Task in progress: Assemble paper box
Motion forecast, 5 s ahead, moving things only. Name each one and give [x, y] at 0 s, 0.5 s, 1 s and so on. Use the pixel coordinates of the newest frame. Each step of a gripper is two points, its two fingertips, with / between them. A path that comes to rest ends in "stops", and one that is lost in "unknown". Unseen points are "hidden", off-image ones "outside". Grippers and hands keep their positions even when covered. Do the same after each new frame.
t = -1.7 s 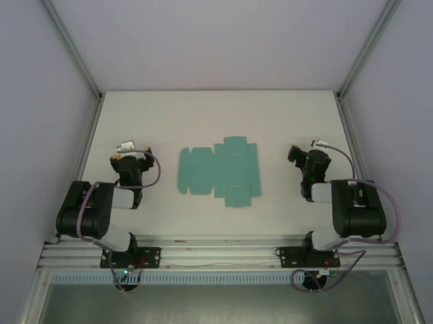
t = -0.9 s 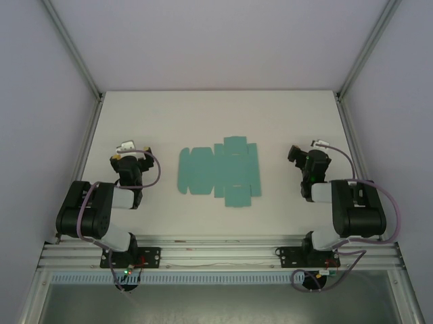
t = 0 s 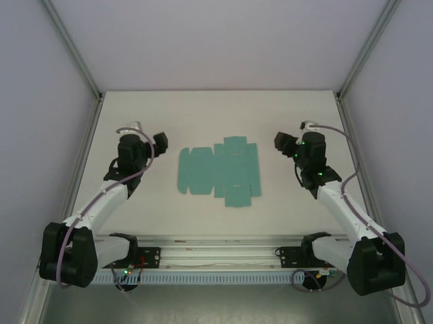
teal paper box blank: [220, 171] [221, 170] [221, 168] [222, 167] [223, 158] [226, 143] [227, 137] [225, 139] [222, 154] [219, 173] [218, 176]
robot's left gripper: [140, 138]/[163, 133] [169, 165]/[189, 161] [179, 168]/[195, 163] [192, 162]/[197, 160] [195, 154]/[195, 154] [194, 138]/[194, 138] [191, 136]/[191, 136] [190, 138]/[190, 138] [169, 155]/[185, 151] [160, 165]/[178, 159] [166, 161]/[183, 155]
robot's right gripper: [275, 135]/[289, 135] [242, 163]/[246, 164] [244, 167]/[246, 167] [243, 164]/[246, 165] [245, 155]/[256, 157] [261, 146]/[275, 143] [259, 153]/[263, 151] [262, 153]/[262, 153] [258, 157]/[258, 157] [247, 164]/[248, 164] [236, 154]/[236, 154]

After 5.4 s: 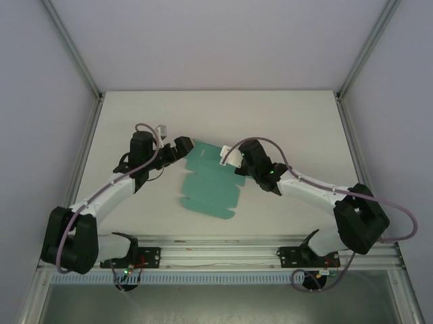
robot's left gripper: [181, 150]/[195, 143] [189, 141]/[198, 136] [199, 148]/[205, 147] [209, 147]/[215, 146] [206, 146]/[215, 143] [173, 157]/[193, 153] [157, 167]/[177, 160] [173, 161]/[190, 156] [190, 158]/[197, 156] [196, 156]/[198, 155] [194, 158]/[198, 158]

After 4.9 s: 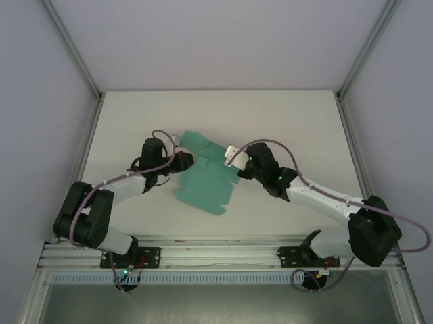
teal paper box blank: [211, 173] [218, 176] [220, 177] [219, 176] [221, 176] [222, 175] [225, 177] [227, 179] stops
robot's left gripper: [197, 158]/[197, 158] [172, 160]/[191, 158] [150, 145]/[172, 138] [163, 145]/[182, 139] [176, 154]/[189, 151] [189, 159]/[200, 158] [189, 169]/[200, 170] [199, 166]/[210, 171] [200, 163]/[214, 170] [206, 158]/[219, 166] [210, 155]/[221, 162]
robot's right gripper: [232, 156]/[232, 156] [234, 152]/[234, 152] [228, 148]/[228, 148] [224, 151]/[224, 151] [225, 151]/[225, 150] [227, 150]/[227, 150] [230, 153]/[230, 152] [233, 156]/[233, 156] [234, 157]/[234, 156] stops

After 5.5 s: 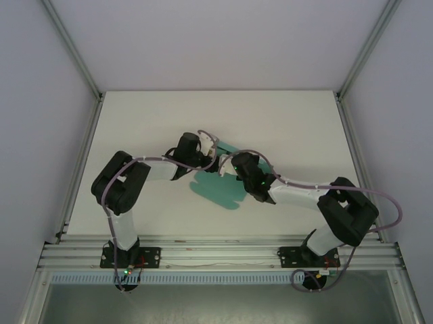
teal paper box blank: [229, 175] [226, 177] [224, 179] [223, 180] [223, 180] [222, 175] [221, 171] [219, 173] [215, 173] [217, 174] [217, 180]
robot's left gripper: [215, 151]/[226, 160] [219, 150]/[225, 156] [202, 156]/[218, 167] [165, 156]/[183, 155] [199, 157]/[209, 162] [206, 153]/[214, 156] [212, 149]/[216, 151] [198, 146]/[211, 152] [208, 151]/[212, 154] [211, 150]/[212, 151] [208, 157]/[209, 158]
robot's right gripper: [237, 156]/[237, 156] [237, 156]/[237, 156] [232, 157]/[232, 157] [231, 157]/[231, 157] [231, 157]/[231, 157] [229, 155]/[229, 155] [229, 155]/[229, 155] [228, 156]/[228, 156] [226, 157]/[226, 156] [227, 155]/[227, 155] [225, 169]/[229, 154]

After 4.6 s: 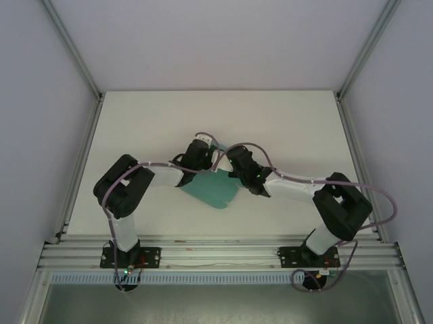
teal paper box blank: [217, 174] [217, 182] [224, 191] [225, 192] [224, 193] [222, 193] [220, 191] [217, 185] [213, 177] [213, 180] [211, 182]
robot's left gripper: [209, 151]/[211, 151] [209, 158]/[210, 158] [219, 164]/[220, 165] [220, 165]/[222, 165] [219, 165]/[221, 166] [212, 163]/[219, 167] [213, 164]/[214, 165] [203, 160]/[204, 160] [193, 154]/[194, 154] [192, 156]/[194, 156] [191, 160]/[192, 160]
robot's right gripper: [227, 155]/[227, 155] [225, 172]/[233, 148] [234, 145]/[255, 128] [223, 157]/[239, 139] [220, 161]/[236, 143] [215, 164]/[229, 145] [216, 162]/[231, 143] [228, 156]/[249, 141] [247, 153]/[272, 141] [243, 148]/[268, 137] [230, 155]/[251, 143]

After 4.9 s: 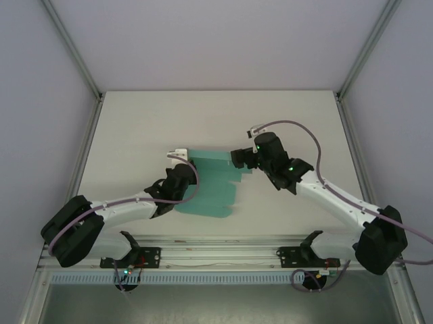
teal paper box blank: [210, 182] [214, 181] [214, 181] [215, 181] [217, 181] [217, 178] [222, 172] [223, 171] [221, 169] [221, 168] [217, 169]
robot's left gripper: [191, 160]/[192, 160] [195, 159]/[196, 159] [197, 161]/[199, 161] [196, 162]/[197, 162] [201, 165]/[202, 165] [200, 163]/[201, 163] [202, 160]/[204, 160] [201, 156]/[203, 156] [201, 152]/[202, 152] [200, 151]/[201, 151] [197, 150]/[198, 150]
robot's right gripper: [231, 155]/[253, 143] [232, 157]/[252, 142] [235, 163]/[238, 152] [232, 151]/[232, 151] [234, 152]/[234, 152] [232, 156]/[233, 155] [223, 151]/[229, 149] [256, 157]/[282, 151] [257, 172]/[281, 168] [250, 169]/[273, 164] [244, 168]/[266, 160]

